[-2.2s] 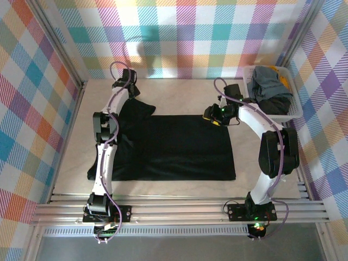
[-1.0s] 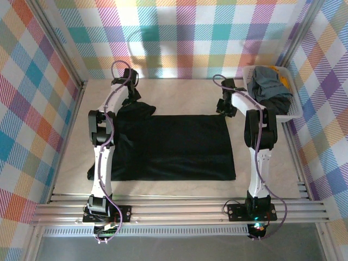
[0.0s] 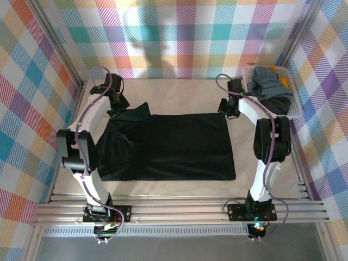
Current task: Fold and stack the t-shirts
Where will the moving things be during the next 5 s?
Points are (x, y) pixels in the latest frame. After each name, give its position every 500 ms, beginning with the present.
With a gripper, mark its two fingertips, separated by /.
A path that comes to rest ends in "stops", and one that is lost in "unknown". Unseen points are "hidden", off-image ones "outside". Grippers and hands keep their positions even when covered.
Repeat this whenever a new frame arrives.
black t-shirt: (162, 145) (162, 150) (162, 155) (162, 158) (162, 159) (162, 158) (164, 148) (166, 137) stops
robot's left gripper: (120, 111)/(121, 111) (108, 137)/(109, 137) (108, 161)/(108, 161) (103, 158)/(104, 158) (100, 167)/(108, 160) (107, 145)/(111, 141) (108, 139)/(112, 133) (118, 126)/(127, 119) (134, 135)/(142, 131) (137, 142)/(146, 138) (145, 157)/(153, 153)
robot's right gripper: (224, 111)/(224, 111) (230, 131)/(230, 131) (231, 143)/(231, 143) (234, 144)/(234, 144) (231, 150)/(237, 152) (215, 145)/(218, 146) (219, 133)/(222, 135) (206, 111)/(213, 115) (191, 126)/(198, 129) stops

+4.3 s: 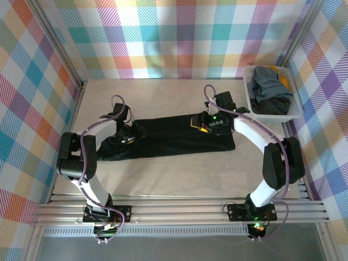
robot's left gripper: (135, 140)/(144, 136) (144, 153)/(153, 149) (134, 149)/(143, 144) (123, 156)/(131, 150) (117, 157)/(124, 151) (112, 146)/(117, 141) (113, 147)/(119, 142) (115, 143)/(117, 141) (115, 140)/(116, 140) (111, 128)/(111, 127) (98, 135)/(103, 132)

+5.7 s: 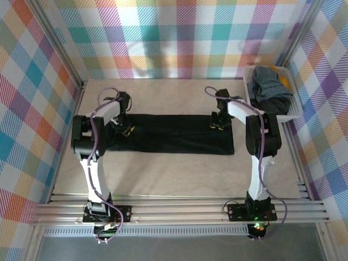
black t-shirt: (169, 134) (175, 134) (181, 134) (184, 134) (184, 134) (184, 134) (183, 131) (182, 123) (182, 117) stops
robot's left gripper: (128, 134)/(131, 131) (166, 102)/(169, 99) (176, 92)/(182, 84) (159, 122)/(167, 115) (157, 186)/(167, 182) (162, 186)/(165, 185) (163, 183)/(163, 183) (161, 158)/(162, 157) (161, 127)/(161, 126) (161, 121)/(165, 117) (155, 145)/(161, 137)
robot's right gripper: (213, 127)/(218, 128) (200, 167)/(206, 169) (187, 162)/(193, 167) (210, 168)/(218, 172) (207, 175)/(214, 176) (209, 177)/(209, 177) (208, 181)/(208, 181) (205, 157)/(205, 157) (201, 123)/(201, 123) (198, 118)/(202, 121) (204, 131)/(211, 136)

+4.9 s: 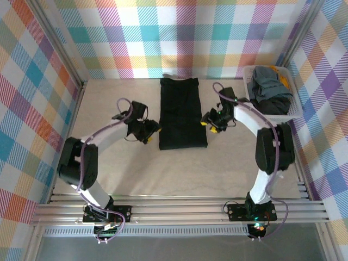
black t-shirt: (182, 114) (182, 114) (182, 115) (178, 129) (175, 131) (173, 127) (172, 125) (164, 113) (108, 97) (106, 96) (104, 96)
robot's left gripper: (152, 138)/(160, 131) (160, 152)/(164, 146) (164, 145)/(164, 145) (156, 156)/(156, 156) (155, 125)/(155, 125) (152, 114)/(158, 104) (174, 151)/(179, 138) (174, 127)/(174, 127) (122, 107)/(122, 106) (113, 109)/(115, 104) (113, 111)/(125, 95)
robot's right gripper: (203, 124)/(210, 129) (202, 143)/(207, 148) (203, 143)/(203, 143) (204, 158)/(204, 158) (201, 127)/(201, 127) (197, 102)/(204, 110) (205, 123)/(212, 131) (208, 128)/(214, 136) (208, 132)/(215, 140) (206, 128)/(212, 136) (217, 117)/(231, 127)

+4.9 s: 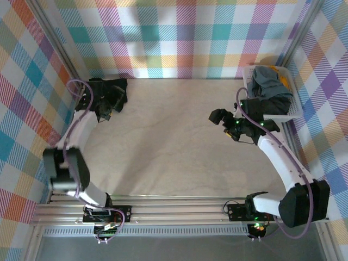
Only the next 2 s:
robot's left gripper: (112, 110)/(121, 94) (97, 152)/(117, 144) (95, 144)/(113, 137) (106, 136)/(123, 132) (107, 128)/(125, 125)
robot's right gripper: (211, 119)/(224, 130) (235, 141)/(254, 147) (233, 132)/(252, 134) (233, 128)/(251, 130) (232, 123)/(250, 125)

